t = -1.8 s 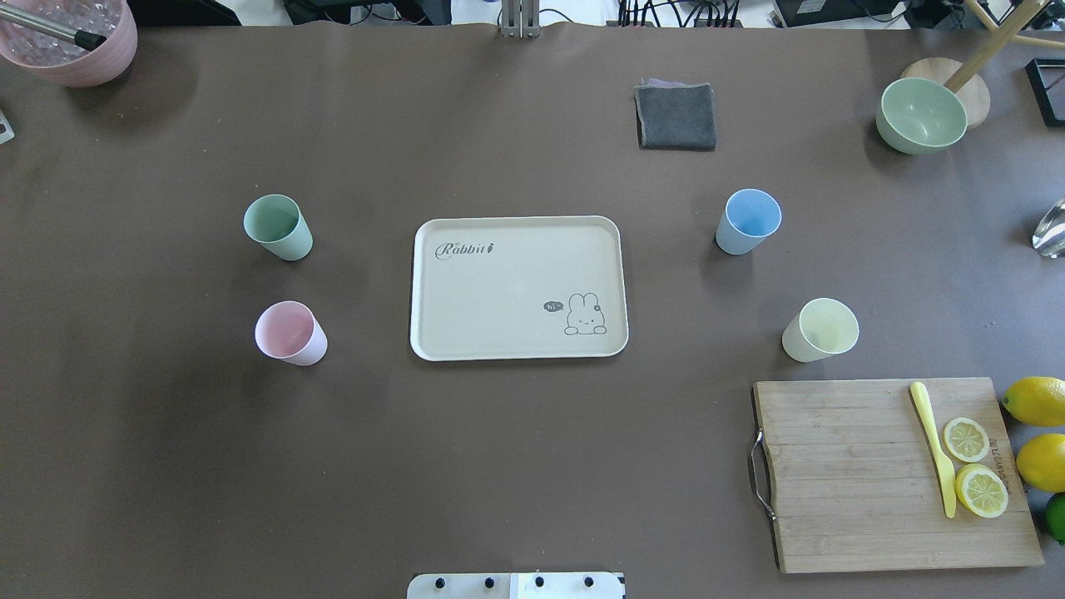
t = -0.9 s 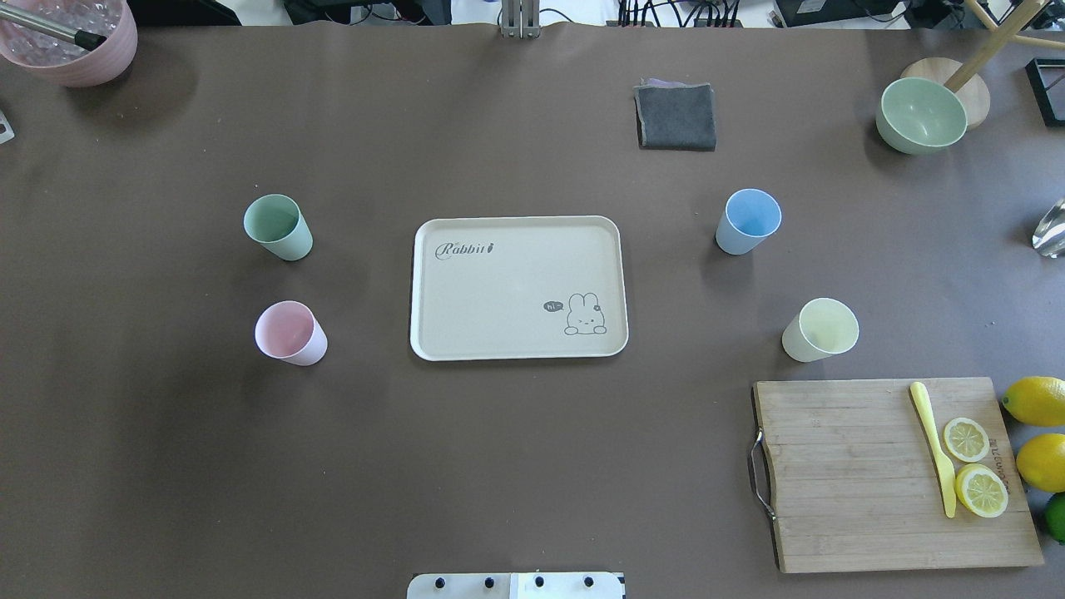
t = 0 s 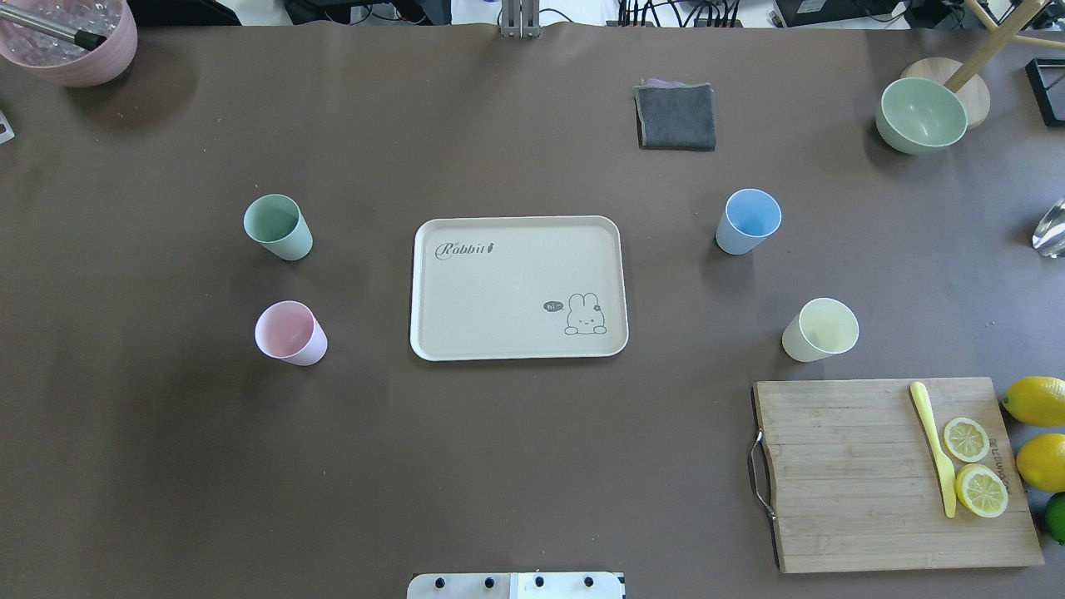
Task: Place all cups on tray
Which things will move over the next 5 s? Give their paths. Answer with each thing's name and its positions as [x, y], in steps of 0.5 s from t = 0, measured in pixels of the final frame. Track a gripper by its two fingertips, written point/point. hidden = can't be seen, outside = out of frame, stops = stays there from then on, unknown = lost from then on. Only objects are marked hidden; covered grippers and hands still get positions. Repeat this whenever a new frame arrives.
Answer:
pale yellow cup: [820, 329] [820, 329] [820, 329] [820, 329] [820, 329] [820, 329] [820, 329] [820, 329] [820, 329] [818, 325] [809, 307]
robot's right gripper: outside outside outside outside [1062, 194]/outside [955, 212]/[1017, 206] [846, 275]/[906, 266] [816, 308]/[874, 301] [815, 321]/[869, 313] [832, 318]/[843, 316] [832, 304]/[834, 303]

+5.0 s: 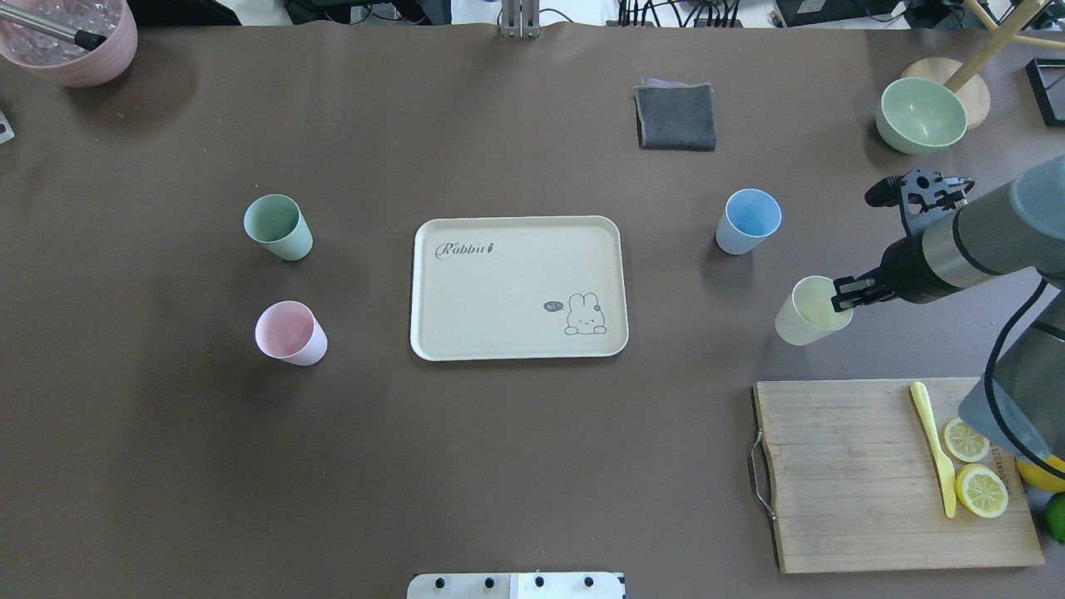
pale yellow cup: [814, 310] [717, 260] [656, 265] [600, 279] [580, 294] [582, 302] stops
robot's left gripper: outside outside outside outside outside outside outside/[35, 109] [104, 153]/[171, 144] [201, 242]/[268, 232] [234, 295]/[297, 290] [221, 317]/[280, 314]
robot's right gripper: [833, 305]/[835, 305] [749, 253]/[751, 253] [626, 254]/[628, 254] [597, 273]/[600, 273] [604, 289]/[606, 289] [604, 294]/[606, 294] [585, 291]/[626, 288] [590, 260]/[653, 259] [630, 227]/[694, 230] [661, 208]/[725, 212] [669, 208]/[733, 213]

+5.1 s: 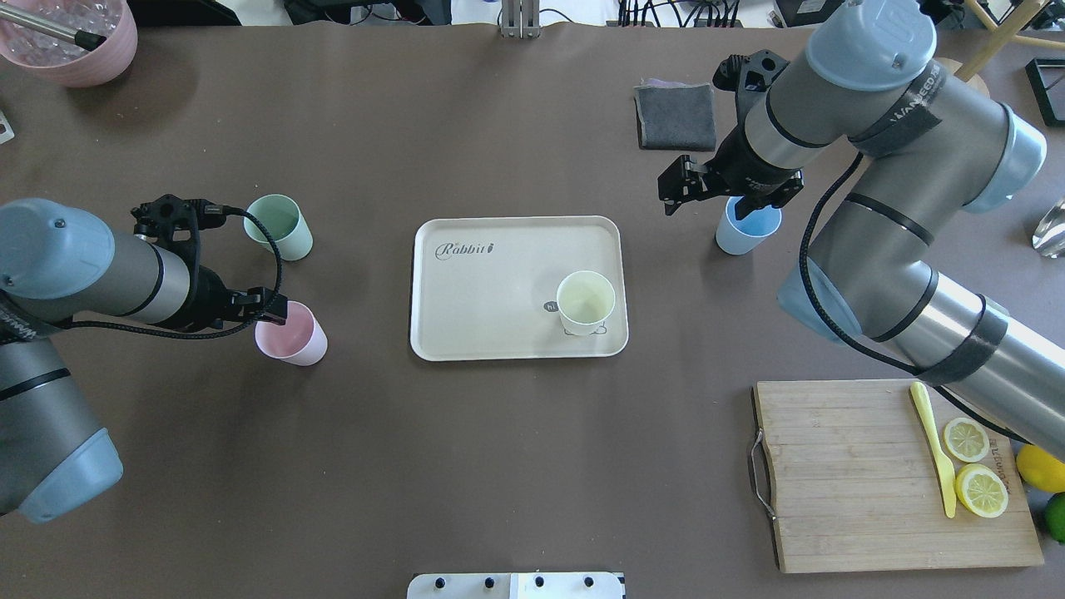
pink cup: [291, 333] [303, 302] [315, 272] [335, 240] [390, 260] [436, 306] [446, 313] [456, 316] stops
robot's left gripper: [226, 324]/[283, 321] [251, 339]/[288, 338] [266, 321]/[267, 321] [305, 243]/[307, 243] [368, 265]/[370, 265] [409, 304]/[410, 304] [419, 310]/[421, 310] [414, 315]/[430, 315] [362, 266]/[426, 265] [324, 228]/[389, 230] [313, 218]/[379, 218]
robot's right gripper: [671, 209]/[736, 214] [679, 207]/[743, 212] [683, 205]/[748, 211] [688, 209]/[753, 214] [692, 209]/[757, 214] [696, 207]/[761, 213] [698, 205]/[763, 211] [699, 205]/[763, 211] [707, 194]/[772, 201] [748, 172]/[811, 175] [742, 206]/[800, 205]

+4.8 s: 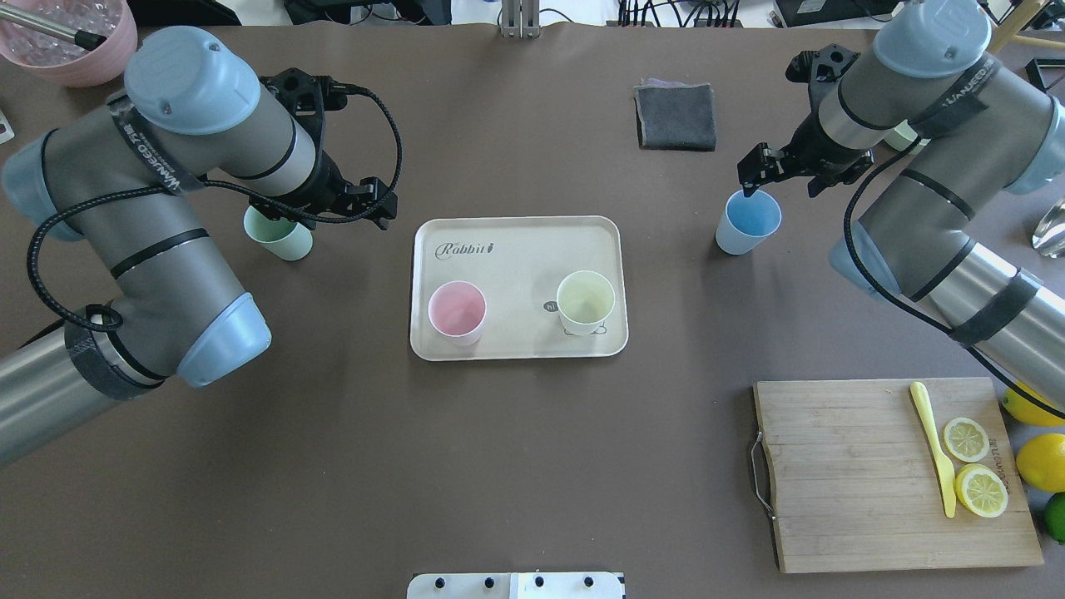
blue cup: [749, 221] [749, 221] [749, 221] [746, 216] [716, 198] [640, 185] [608, 204] [599, 214] stops
robot's left gripper: [316, 221]/[382, 222] [311, 214]/[377, 214] [312, 213]/[378, 213] [313, 211]/[379, 210] [301, 199]/[368, 199] [243, 162]/[309, 168] [203, 140]/[268, 149] [206, 157]/[266, 165] [211, 173]/[269, 179] [207, 193]/[265, 198] [235, 218]/[281, 222]
robot's right gripper: [747, 191]/[807, 191] [742, 221]/[799, 219] [750, 223]/[786, 221] [762, 215]/[764, 215] [731, 180]/[733, 180] [651, 187]/[653, 187] [624, 208]/[626, 208] [617, 216]/[619, 215] stops

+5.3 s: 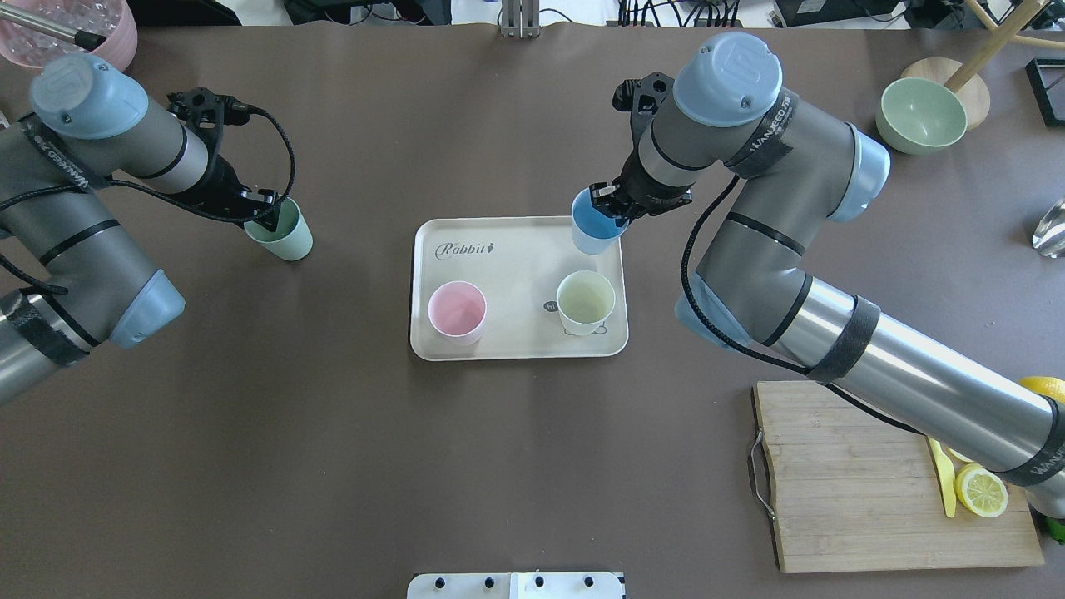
blue cup: [599, 220] [597, 224] [593, 227] [582, 231] stops
green cup: [278, 226] [281, 218] [277, 205] [278, 202] [291, 195] [342, 185] [407, 199] [441, 235] [442, 248] stops
robot's left gripper: [245, 222]/[274, 225] [260, 215]/[262, 215] [255, 202]/[256, 202] [254, 200]/[256, 200] [264, 194]/[266, 194] [308, 172]/[309, 172] [385, 198]/[386, 198] [419, 240]/[421, 240] [418, 249]/[420, 249] [417, 249]/[420, 249] [362, 202]/[417, 196]
robot's right gripper: [619, 219]/[622, 219] [617, 226]/[619, 226] [616, 226]/[618, 226] [603, 228]/[604, 228] [591, 232]/[602, 231] [574, 217]/[629, 216] [615, 177]/[675, 179] [672, 155]/[731, 156] [687, 158]/[745, 158] stops

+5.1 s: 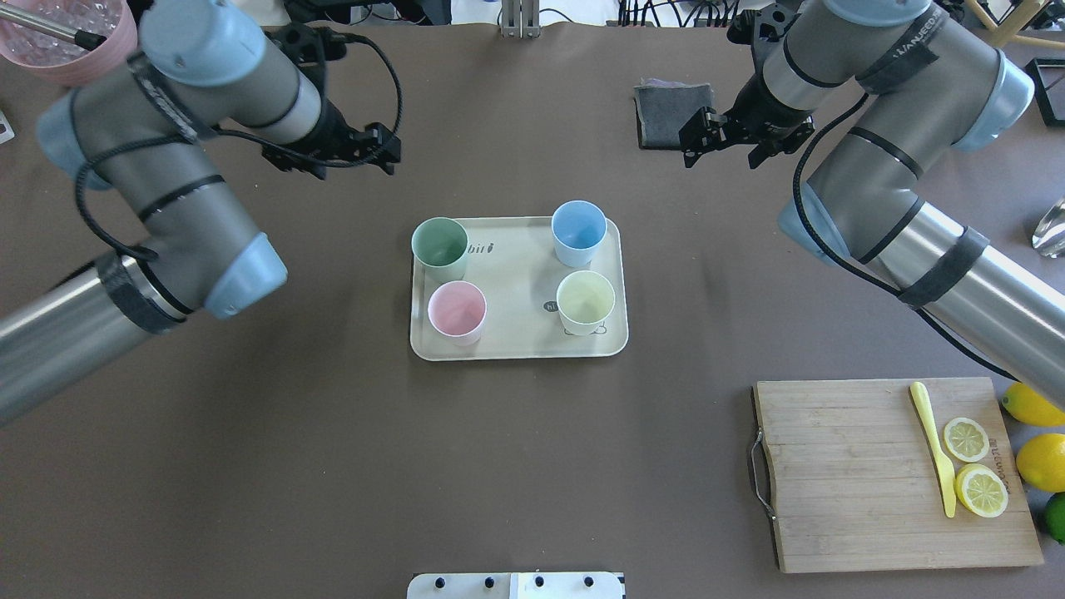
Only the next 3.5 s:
robot's left gripper: [332, 177]/[394, 172] [152, 91]/[218, 92] [23, 90]/[93, 90] outside outside outside outside outside
robot's right gripper: [688, 161]/[747, 162] [762, 167]/[821, 170] [879, 169]/[939, 166] [1041, 192]/outside outside outside outside outside

